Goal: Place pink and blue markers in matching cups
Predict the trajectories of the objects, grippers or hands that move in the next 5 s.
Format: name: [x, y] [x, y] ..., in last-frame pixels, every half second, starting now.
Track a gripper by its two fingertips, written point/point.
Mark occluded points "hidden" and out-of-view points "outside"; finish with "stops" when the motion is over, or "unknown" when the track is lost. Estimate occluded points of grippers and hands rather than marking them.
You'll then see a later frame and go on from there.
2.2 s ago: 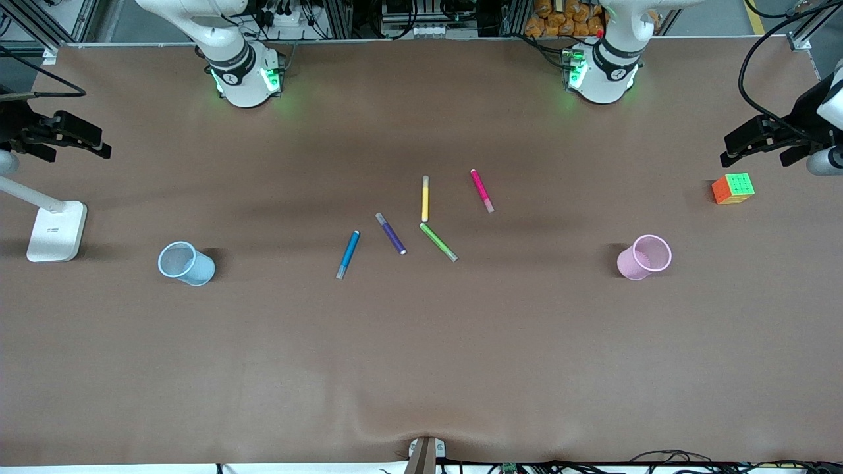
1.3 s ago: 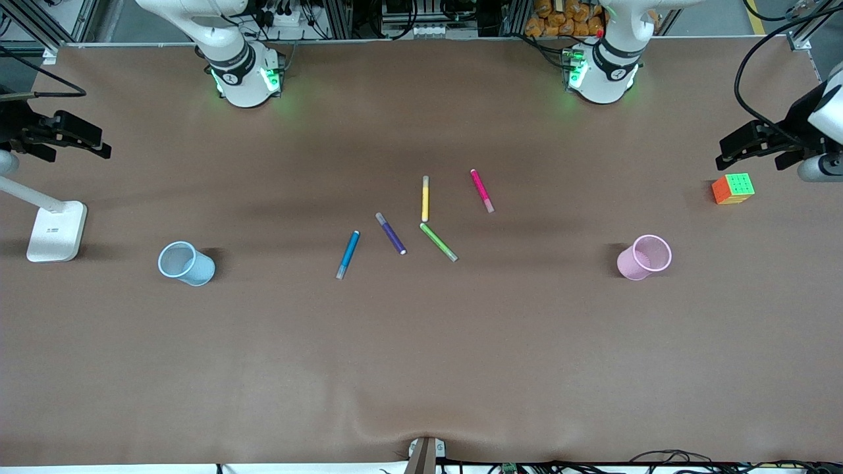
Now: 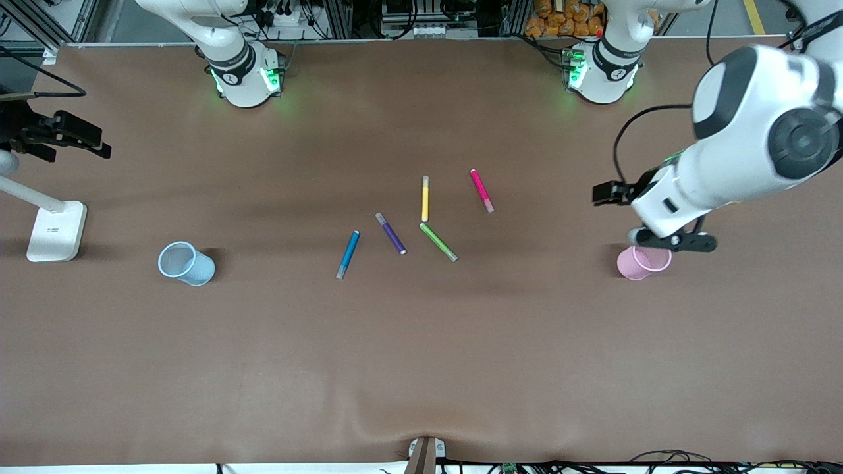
pink marker: [482, 191] [482, 191] [482, 191] [482, 191] [482, 191] [482, 191] [482, 193] [482, 195] [515, 203] [578, 220] [656, 228]
robot's left gripper: [600, 202]/[645, 206] [549, 217]/[591, 218] [505, 214]/[541, 206] [480, 210]/[511, 198] [478, 210]/[501, 201] [481, 211]/[495, 206] [481, 212]/[495, 206] [487, 215]/[492, 212] [525, 227]/[530, 225] [585, 245]/[591, 244] [660, 256]/[668, 256]
robot's right gripper: [57, 157]/[108, 153] [57, 157]/[108, 153] [57, 157]/[108, 153] [57, 157]/[108, 153] [57, 157]/[108, 153] [57, 157]/[108, 153] [57, 157]/[108, 153] [78, 166]/[130, 160] [105, 185]/[156, 178] [175, 207]/[222, 206] [246, 229]/[289, 232]

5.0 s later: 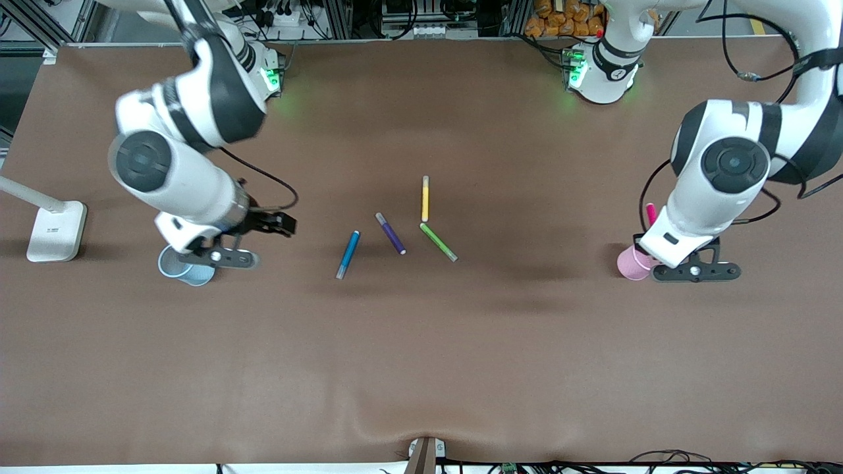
pink marker: [656, 228] hidden [665, 244] [655, 250] [648, 255] stops
blue marker: [348, 254] [348, 254] [348, 254] [348, 254] [348, 254] [348, 254] [348, 254] [332, 259] [275, 271] [211, 270] [187, 269]
robot's left gripper: [659, 256]/[667, 256] [681, 272]/[689, 273] [671, 273]/[679, 274] [659, 281]/[666, 281] [651, 280]/[658, 281] [646, 280]/[679, 282] [655, 286]/[700, 289] [650, 271]/[699, 270] [658, 253]/[710, 252] [661, 243]/[714, 242] [667, 231]/[721, 230]
robot's right gripper: [245, 229]/[288, 232] [291, 250]/[328, 256] [307, 265]/[342, 270] [323, 267]/[356, 270] [325, 264]/[358, 268] [325, 264]/[358, 269] [333, 268]/[350, 270] [329, 276]/[335, 276] [270, 298]/[277, 297] [211, 291]/[218, 288] [195, 291]/[201, 286]

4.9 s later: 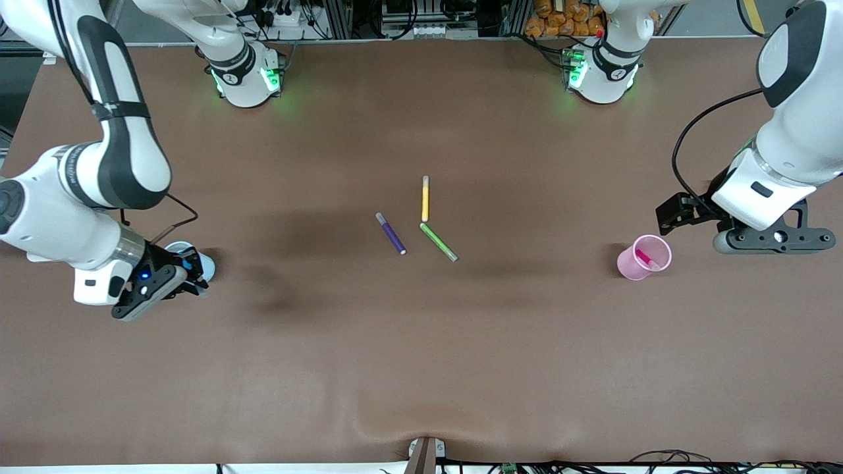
blue marker: [190, 270] [177, 266] [173, 263] [173, 257] [179, 259] [183, 263] stops
robot's left gripper: [667, 232]/[720, 231] [692, 221]/[747, 222] [705, 193]/[764, 194] [729, 157]/[790, 159] [744, 137]/[805, 137] [750, 142]/[808, 144] [748, 143]/[805, 145] [741, 143]/[799, 146] stops
robot's right gripper: [198, 291]/[204, 286] [187, 283]/[193, 276] [185, 278]/[189, 271] [183, 262]/[186, 255] [187, 261]/[189, 254] [184, 269]/[192, 247] [169, 280]/[185, 243] [153, 276]/[173, 240] [121, 237]/[149, 204] [90, 208]/[127, 186] [63, 183]/[109, 175]

